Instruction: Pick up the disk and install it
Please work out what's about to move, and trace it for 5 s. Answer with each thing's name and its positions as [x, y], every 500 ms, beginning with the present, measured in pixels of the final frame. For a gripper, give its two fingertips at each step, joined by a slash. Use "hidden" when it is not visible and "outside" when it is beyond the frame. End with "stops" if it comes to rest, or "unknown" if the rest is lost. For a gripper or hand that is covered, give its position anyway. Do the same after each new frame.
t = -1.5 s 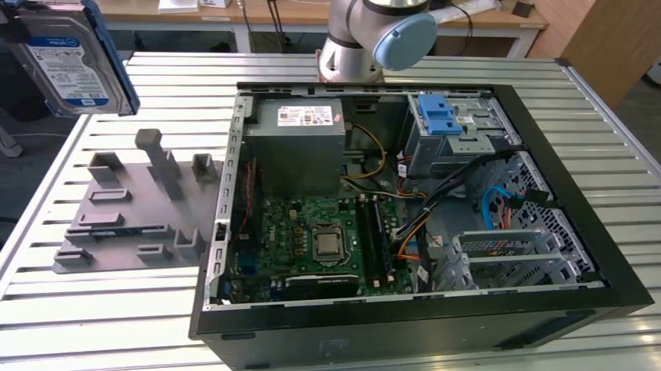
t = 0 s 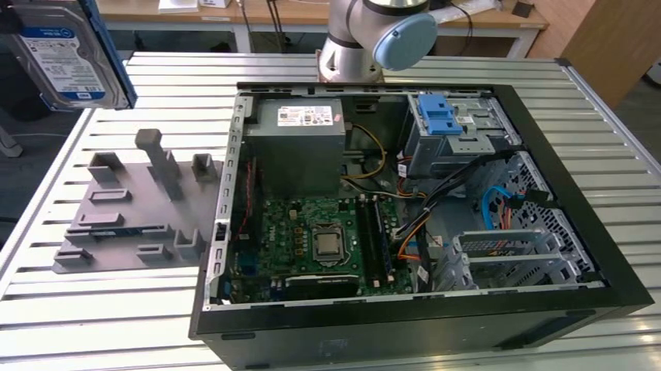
hard disk in blue caddy: [72, 52] [70, 47] [68, 43] [66, 38] [64, 34] [62, 29] [60, 24] [58, 19] stops
gripper: [28, 24]/[18, 36] [26, 20]/[15, 31] [24, 16]/[12, 28] [23, 16]/[12, 27] [15, 3]/[3, 14] [14, 1]/[2, 13] [14, 0]/[3, 12] outside outside outside outside

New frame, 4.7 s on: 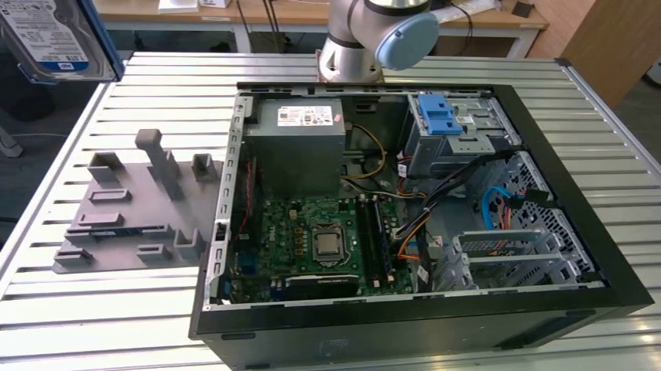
hard disk in blue caddy: [56, 18] [57, 19] [58, 20] [60, 21] [63, 24] [66, 26] [70, 29] [73, 31] [78, 32] [85, 33] [88, 33]
gripper: outside outside outside outside outside/[1, 1] outside outside outside/[4, 9] outside/[15, 10] outside/[22, 10] outside/[26, 10]

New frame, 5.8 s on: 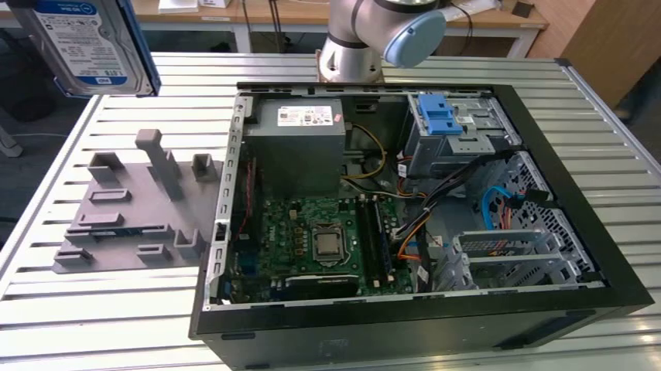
hard disk in blue caddy: [92, 34] [96, 34] [100, 34] [103, 35] [106, 35] [111, 35] [115, 36] [118, 38] [120, 41] [122, 44] [126, 47]
gripper: outside/[32, 10] outside/[36, 10] outside/[41, 10] outside/[45, 10] outside/[50, 11] outside/[55, 11] outside/[61, 11] outside/[67, 12] [76, 1]/[66, 15] [74, 5]/[64, 19] [79, 9]/[69, 23]

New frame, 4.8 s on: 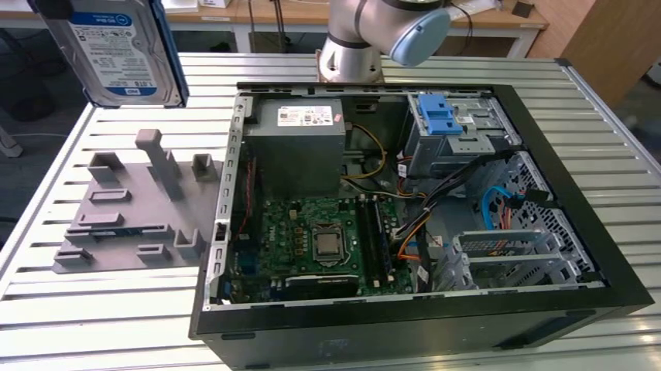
hard disk in blue caddy: [123, 46] [131, 49] [140, 52] [147, 55] [149, 58] [155, 60] [163, 62] [176, 64] [188, 65] [200, 66] [212, 67]
gripper: [76, 8]/[66, 22] [86, 10]/[77, 24] [97, 12]/[88, 26] [102, 14]/[93, 28] [103, 17]/[94, 32] [109, 19]/[101, 34] [120, 21]/[112, 36] [133, 23]/[125, 38] [145, 24]/[138, 39] [160, 25]/[153, 41] [172, 26]/[166, 42]

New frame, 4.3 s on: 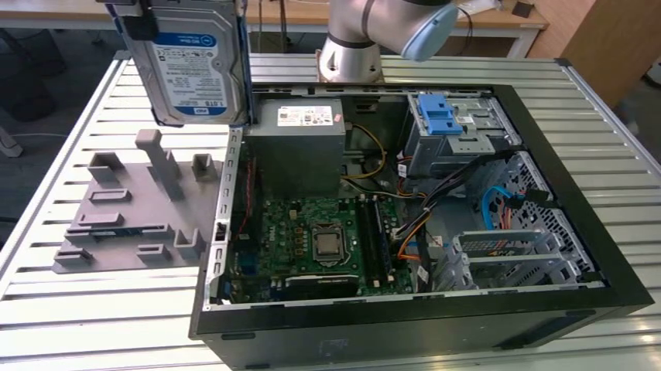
hard disk in blue caddy: [195, 66] [207, 67] [219, 68] [231, 68] [245, 69] [257, 70] [267, 71] [275, 71] [288, 71] [300, 73] [304, 77]
gripper: [155, 25]/[148, 40] [167, 26]/[161, 41] [181, 27]/[175, 42] [199, 28]/[195, 43] [211, 29]/[207, 45] [220, 31]/[217, 46] [229, 32]/[227, 48] [240, 34]/[238, 49] [256, 35]/[255, 51] [265, 37]/[265, 53] [269, 41]/[269, 57]

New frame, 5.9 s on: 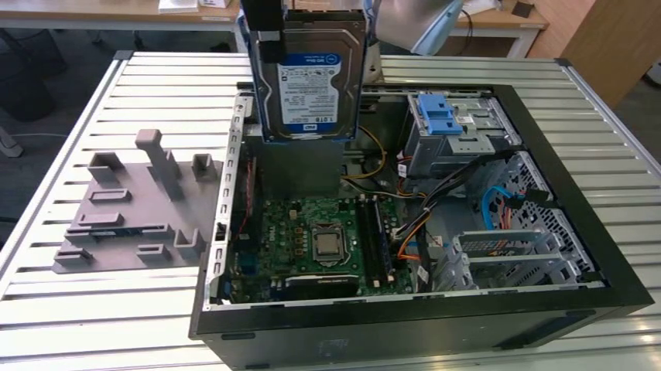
hard disk in blue caddy: [311, 82] [319, 85] [328, 88] [339, 91] [348, 93] [358, 95] [369, 96] [381, 98] [391, 101] [393, 109] [396, 116]
gripper: [277, 47]/[277, 63] [286, 49]/[286, 66] [296, 52]/[296, 68] [305, 54]/[306, 70] [314, 56]/[315, 72] [323, 57]/[324, 74] [339, 60]/[342, 77] [349, 62]/[352, 79] [357, 63]/[361, 81] [359, 69]/[363, 87] [361, 78]/[365, 96]

